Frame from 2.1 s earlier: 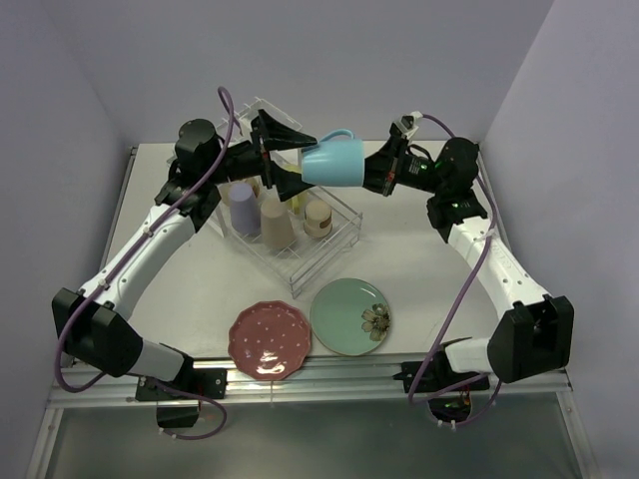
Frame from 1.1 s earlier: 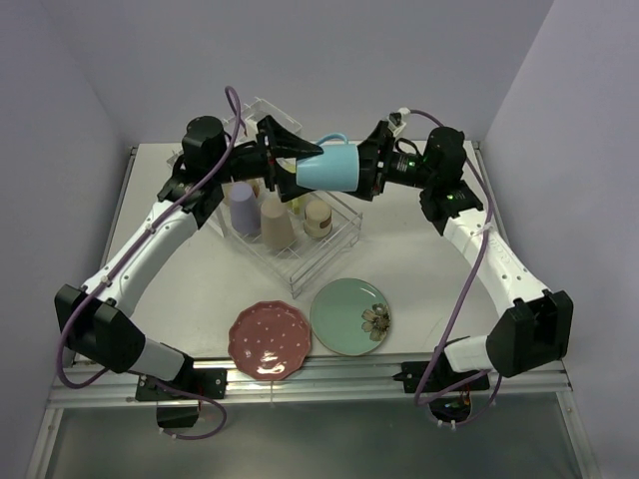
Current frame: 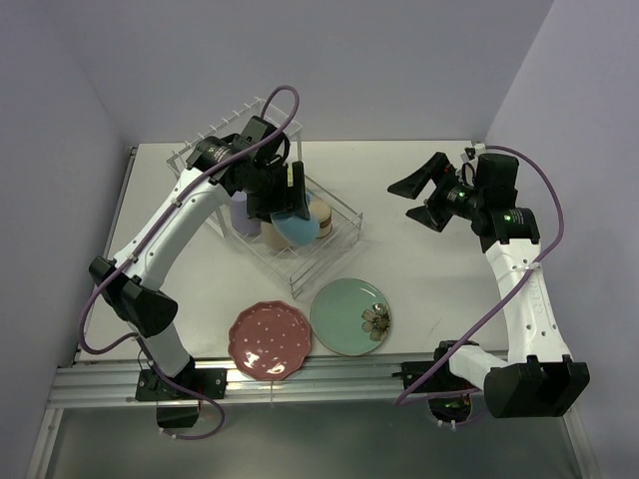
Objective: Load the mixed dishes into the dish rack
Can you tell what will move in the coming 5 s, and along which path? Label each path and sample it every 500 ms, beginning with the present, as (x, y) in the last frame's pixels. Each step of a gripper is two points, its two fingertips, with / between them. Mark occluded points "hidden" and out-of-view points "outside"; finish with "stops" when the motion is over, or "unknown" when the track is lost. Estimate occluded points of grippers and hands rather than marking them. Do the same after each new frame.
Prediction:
light blue mug: (295, 224) (293, 231) (296, 239) (295, 245) (294, 250) stops
green flower plate: (350, 316) (350, 316) (350, 316) (350, 316) (350, 316) (350, 316) (350, 316) (346, 313) (347, 309) (359, 303) (357, 282)
robot's left gripper: (277, 221)/(307, 216) (276, 227)/(307, 226) (281, 233)/(311, 236) (283, 243)/(313, 247) (282, 246)/(311, 251) (280, 249)/(309, 253) (280, 249)/(309, 253) (274, 248)/(309, 252) (277, 241)/(313, 244) (285, 230)/(324, 229) (293, 208)/(333, 203)
robot's right gripper: (390, 188)/(408, 211) (390, 191)/(408, 214) (390, 204)/(411, 225) (381, 239)/(406, 256) (372, 285)/(399, 299) (376, 309)/(400, 323) (373, 317)/(390, 329) (373, 323)/(373, 323) (381, 315)/(381, 315) (394, 314)/(394, 314) (394, 293)/(394, 293)

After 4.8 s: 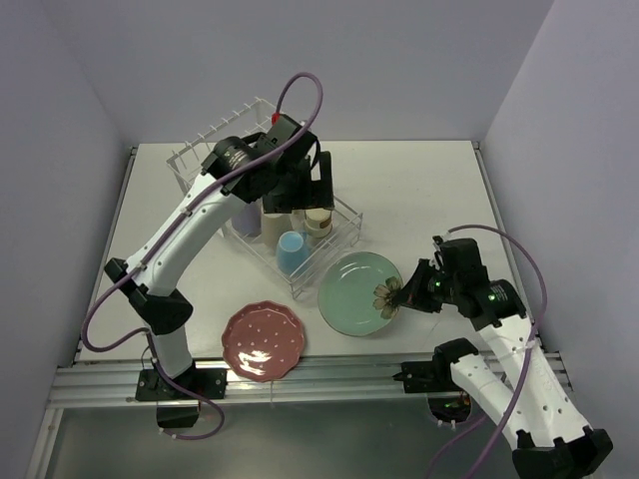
green flower plate: (360, 293) (351, 260) (347, 257) (355, 260) (351, 249) (332, 219) (313, 163) (276, 113) (252, 107) (245, 103) (245, 106)
robot's left gripper: (292, 210)/(332, 206) (309, 222)/(344, 218) (322, 234)/(339, 234) (333, 234)/(333, 234) (330, 221)/(330, 221) (306, 204)/(311, 200) (219, 160)/(247, 140) (170, 208)/(191, 182) (171, 223)/(194, 199) (170, 224)/(197, 202) (173, 225)/(201, 203)
robot's right gripper: (394, 299)/(394, 299) (391, 266)/(391, 266) (389, 261)/(389, 261) (373, 236)/(384, 244) (362, 227)/(366, 231) (344, 215)/(345, 217) (331, 144)/(335, 144) (283, 105)/(289, 101) (256, 100)/(262, 95) (253, 97)/(259, 93) (250, 109)/(255, 105)

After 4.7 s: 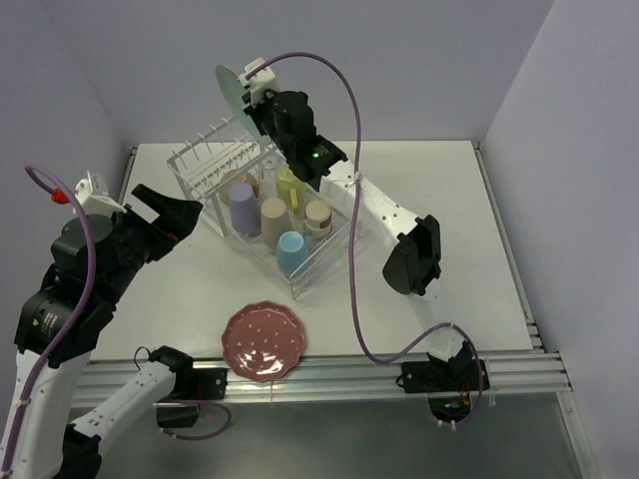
pink polka-dot plate: (264, 341) (264, 341) (264, 341) (264, 341) (264, 341) (264, 341) (264, 341) (263, 342) (262, 345) (284, 344) (299, 318)
robot's left gripper: (171, 224)/(199, 202) (173, 226)/(201, 203) (174, 226)/(203, 203) (174, 236)/(203, 212) (191, 269)/(222, 243) (204, 275)/(225, 245) (208, 279)/(228, 249) (204, 285)/(223, 255) (204, 287)/(227, 258) (221, 295)/(245, 271) (253, 300)/(271, 282)
robot's right gripper: (253, 101)/(258, 97) (250, 109)/(255, 105) (250, 96)/(267, 88) (253, 108)/(288, 92) (295, 128)/(335, 121) (321, 283)/(346, 283) (297, 336)/(321, 334) (292, 339)/(300, 337) (303, 336)/(303, 336) (321, 326)/(321, 326) (341, 289)/(341, 289)

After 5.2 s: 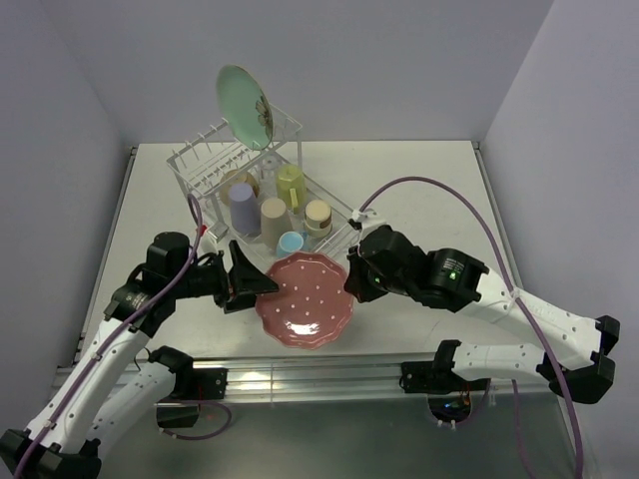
pink polka-dot plate: (305, 300) (290, 289) (289, 279) (277, 281) (267, 204) (239, 121) (227, 122) (221, 126) stops
robot's left gripper: (264, 300)/(277, 286) (278, 287)/(280, 284) (278, 273)/(279, 271) (269, 252)/(269, 255) (145, 232)/(156, 204) (154, 255)/(169, 225) (161, 263)/(173, 235) (161, 266)/(172, 238) stops
robot's right gripper: (346, 286)/(346, 286) (333, 271)/(333, 271) (298, 274)/(319, 259) (292, 271)/(294, 267) (276, 197)/(283, 192) (244, 114)/(252, 108) (235, 112)/(243, 106) (228, 123)/(236, 117) (223, 129)/(230, 124) (223, 129)/(231, 123) (212, 117)/(238, 100)

